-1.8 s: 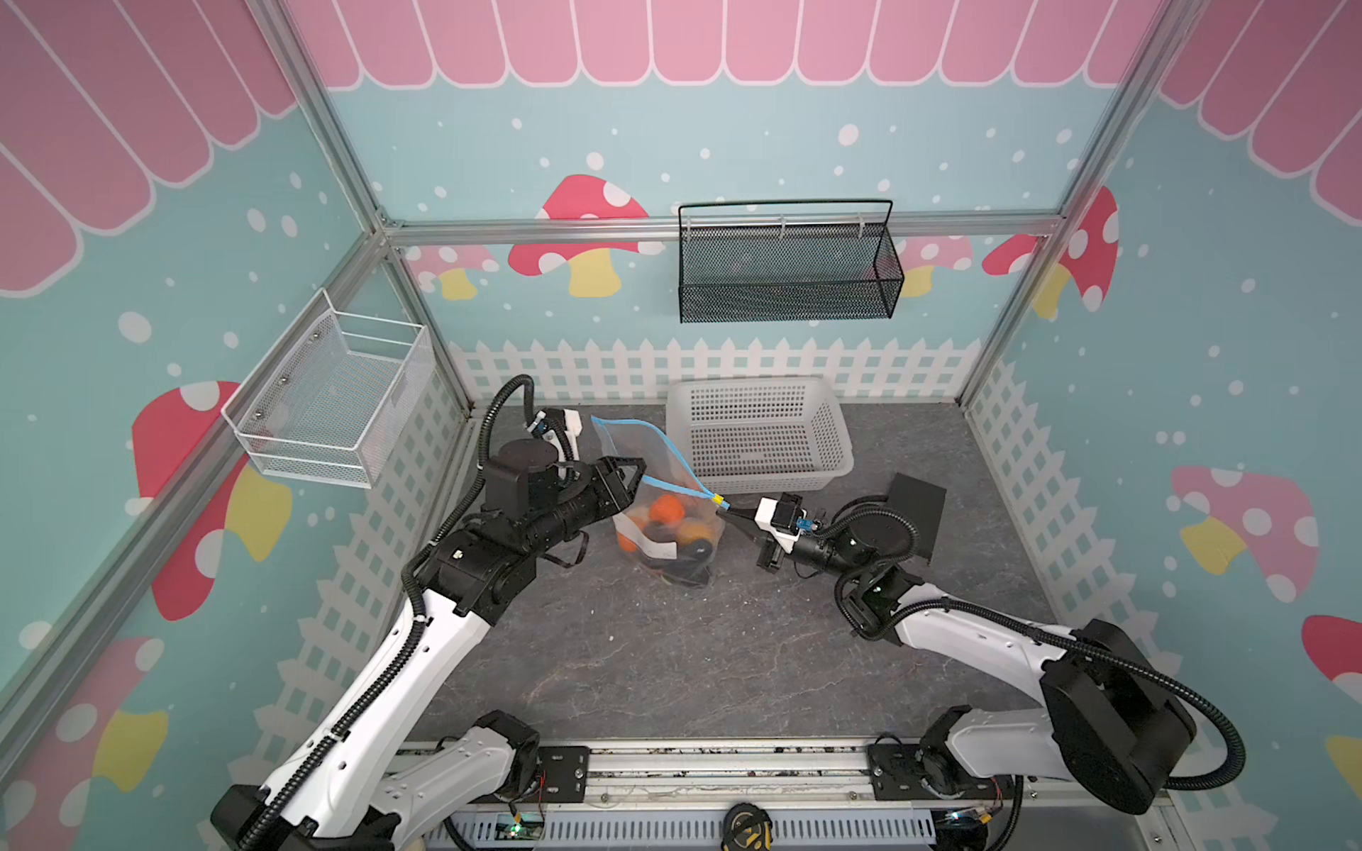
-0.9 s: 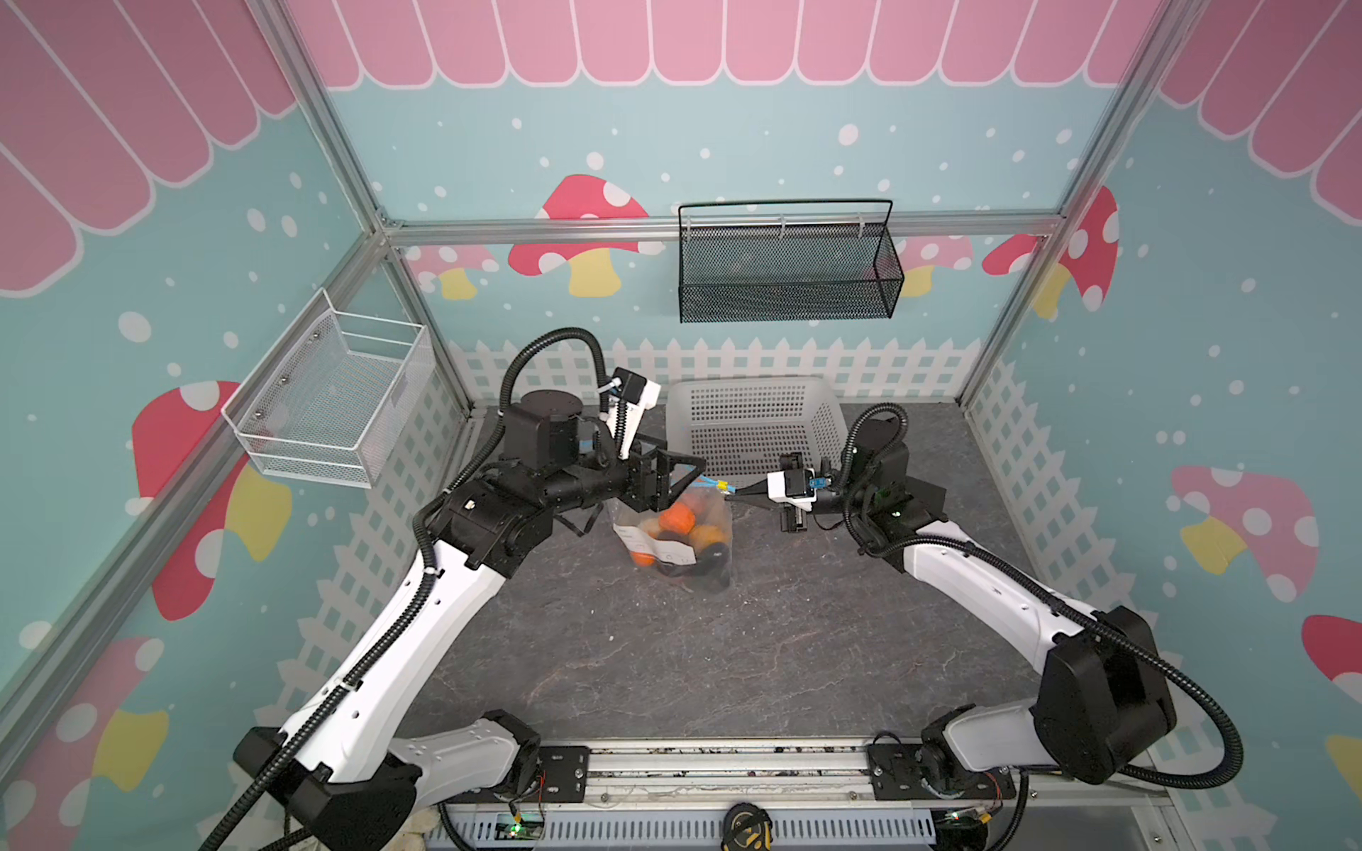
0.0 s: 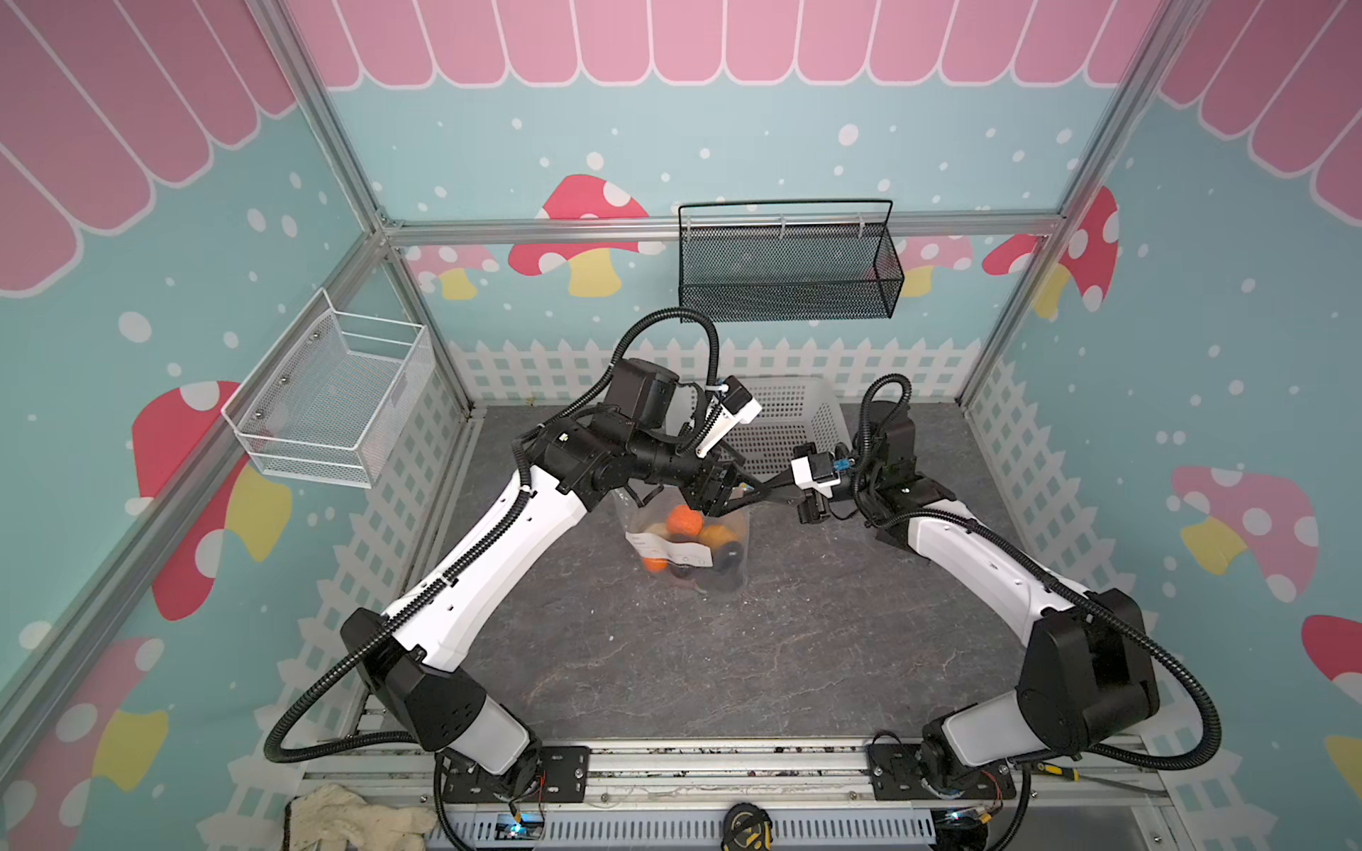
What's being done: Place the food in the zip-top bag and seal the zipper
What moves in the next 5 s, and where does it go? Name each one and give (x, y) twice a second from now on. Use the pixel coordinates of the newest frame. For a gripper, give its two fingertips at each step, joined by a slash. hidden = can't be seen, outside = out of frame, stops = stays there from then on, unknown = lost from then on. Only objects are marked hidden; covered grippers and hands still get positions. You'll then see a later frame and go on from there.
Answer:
robot's left gripper: (746, 466)/(766, 494) (748, 490)/(756, 501) (744, 488)/(744, 489) (733, 486)/(733, 486) (747, 489)/(747, 489) (754, 494)/(754, 494) (749, 486)/(756, 497) (747, 492)/(752, 500) (745, 494)/(746, 495) (739, 494)/(740, 495) (730, 496)/(730, 497)

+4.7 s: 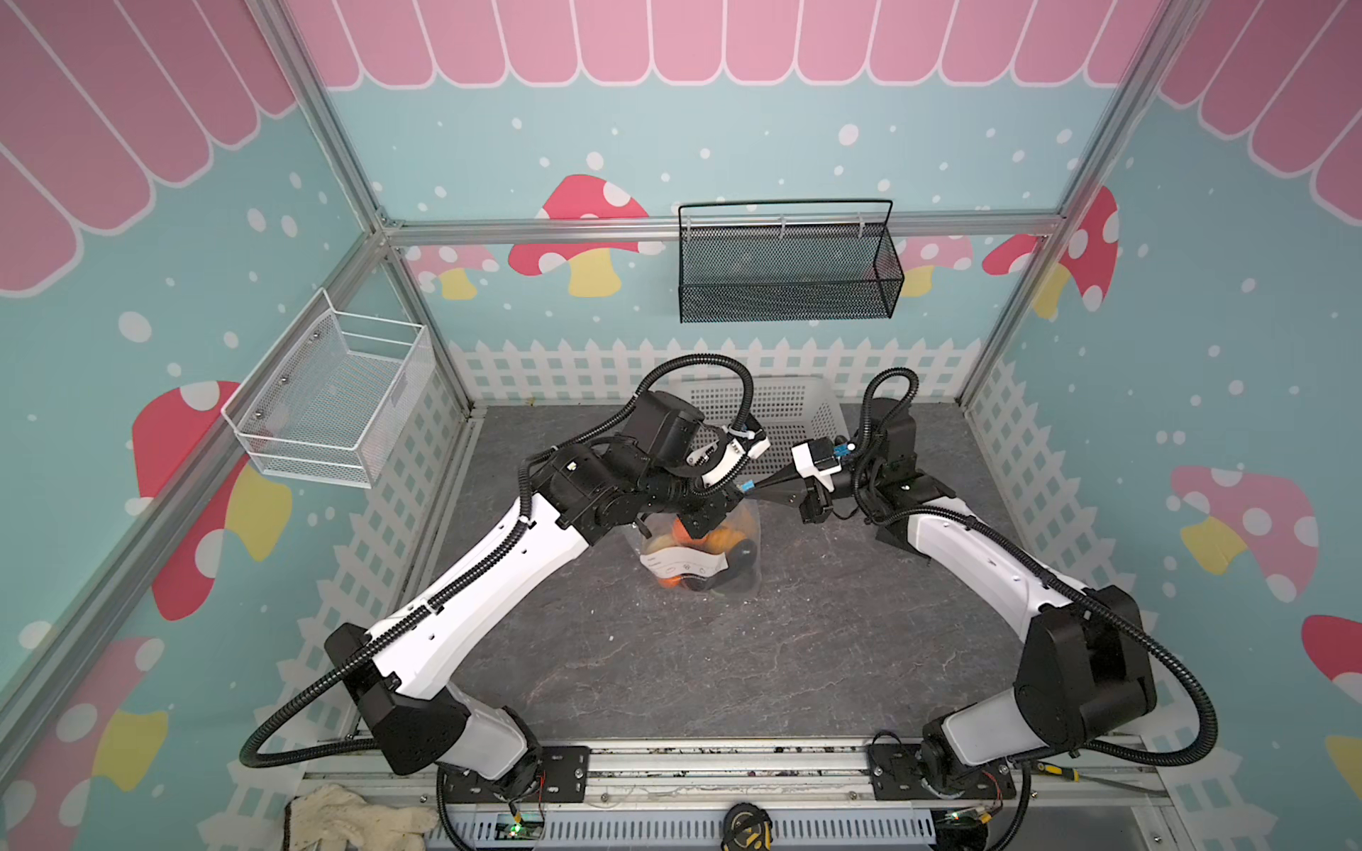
robot's left gripper: (737, 494)/(738, 495) (726, 495)/(727, 496) (725, 498)/(726, 499) (727, 498)/(727, 499) (729, 499)/(730, 500) (726, 495)/(727, 496) (720, 495)/(720, 496) (706, 501)/(707, 502) (697, 508)/(697, 510) (687, 513)/(688, 514) (669, 524)/(669, 525)
robot's right gripper: (746, 493)/(746, 491) (746, 493)/(746, 491) (749, 503)/(744, 482) (741, 499)/(738, 486) (737, 491)/(736, 489) (739, 486)/(739, 484) (747, 479)/(747, 477) (755, 472)/(754, 470) (759, 469)/(759, 468) (765, 464)/(765, 463) (769, 461)/(769, 459)

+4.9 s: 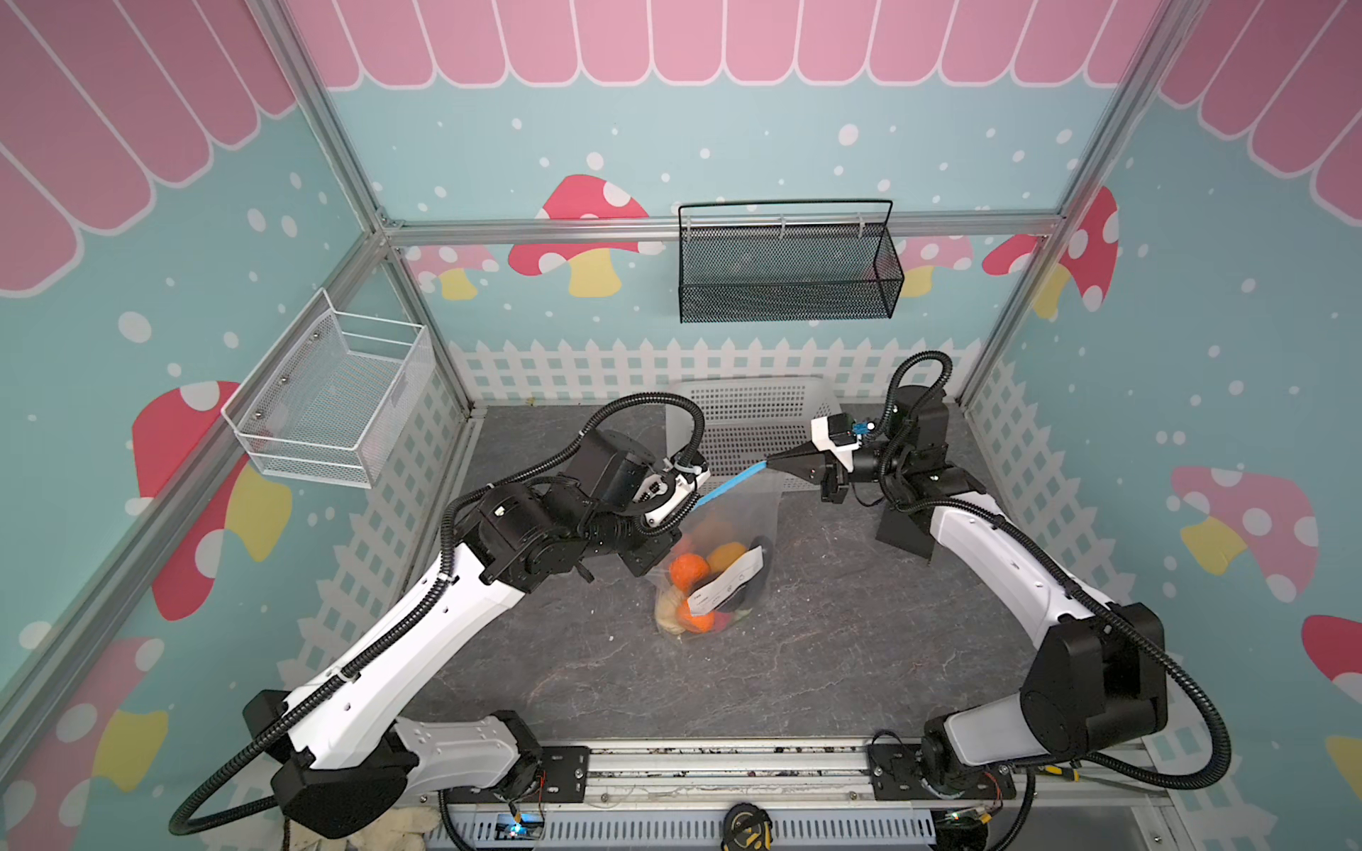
clear zip-top bag with food: (707, 551) (709, 549) (709, 547) (709, 547) (711, 543) (711, 543) (711, 543) (709, 544) (710, 546) (734, 548) (783, 522)
robot's left gripper: (672, 522)/(673, 523) (650, 533)/(651, 534) (638, 542)/(639, 543) (637, 544)/(638, 545) (648, 510)/(672, 533) (707, 488)/(725, 504) (713, 493)/(713, 493) (710, 494)/(710, 494) (711, 496)/(711, 496) (753, 492)/(753, 492) (800, 454)/(800, 454)
robot's right gripper: (768, 461)/(768, 460) (772, 458)/(772, 456) (773, 456)/(773, 455) (773, 457)/(773, 455) (773, 456)/(773, 455) (767, 459)/(767, 457) (765, 460)/(765, 457) (765, 483)/(781, 452) (783, 522)/(804, 513) (792, 479)/(819, 477) (829, 476)/(864, 482)

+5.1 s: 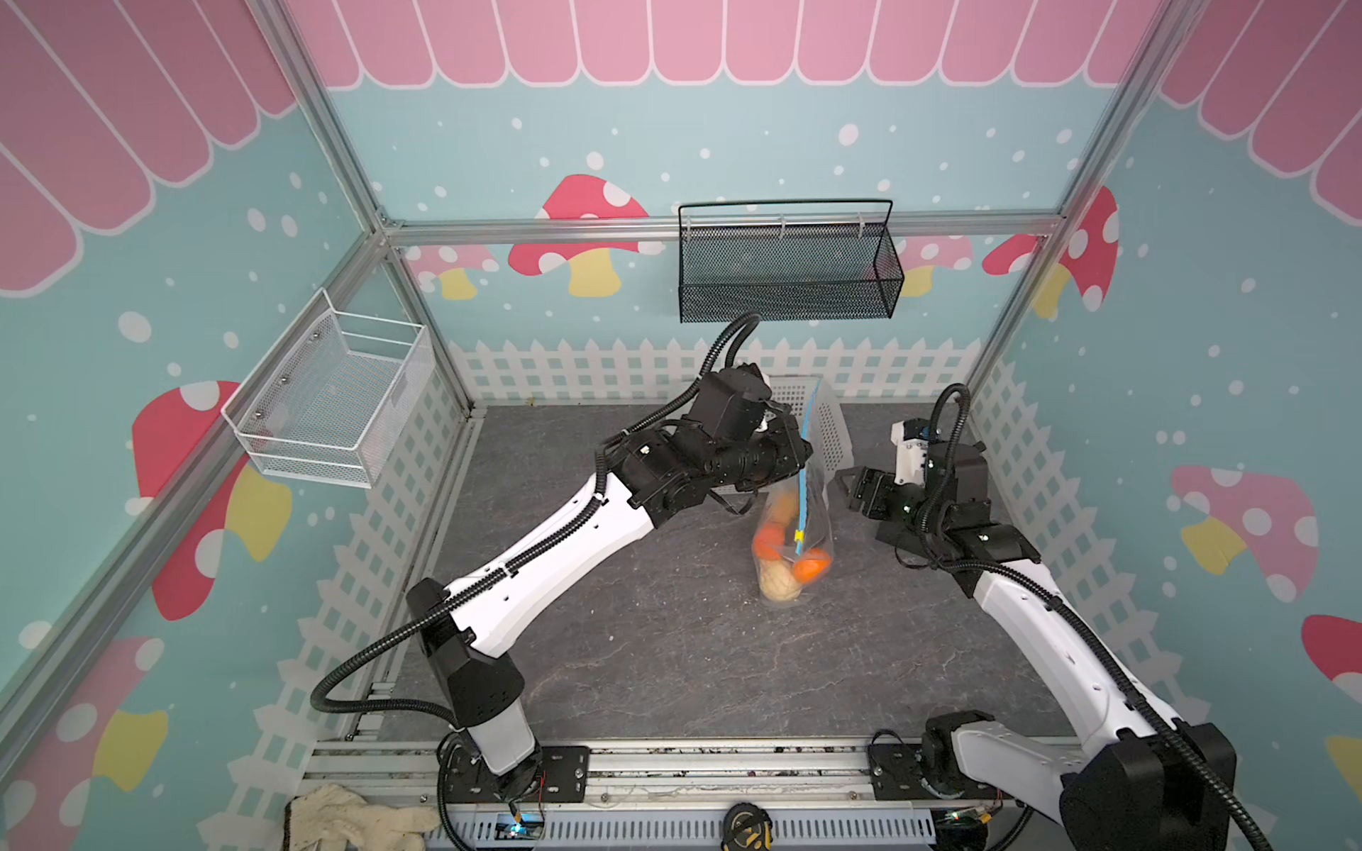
clear zip-top bag with food: (794, 515) (802, 528) (810, 541) (802, 549) (774, 559) (756, 568) stops
robot's left gripper: (810, 451)/(810, 451) (864, 473)/(864, 473) (811, 489)/(812, 489) (737, 517)/(737, 517) (695, 542)/(695, 542) (674, 560)/(677, 557) (652, 548)/(670, 539) (572, 499)/(623, 484) (530, 518)/(581, 508) (525, 507)/(575, 501) (532, 499)/(581, 496)
robot's right gripper: (837, 474)/(874, 482) (881, 461)/(925, 473) (870, 457)/(911, 468) (847, 472)/(879, 479) (802, 522)/(825, 523) (775, 554)/(796, 553) (774, 537)/(800, 532) (825, 488)/(863, 482) (860, 508)/(905, 500) (875, 517)/(921, 513) (884, 514)/(930, 512)

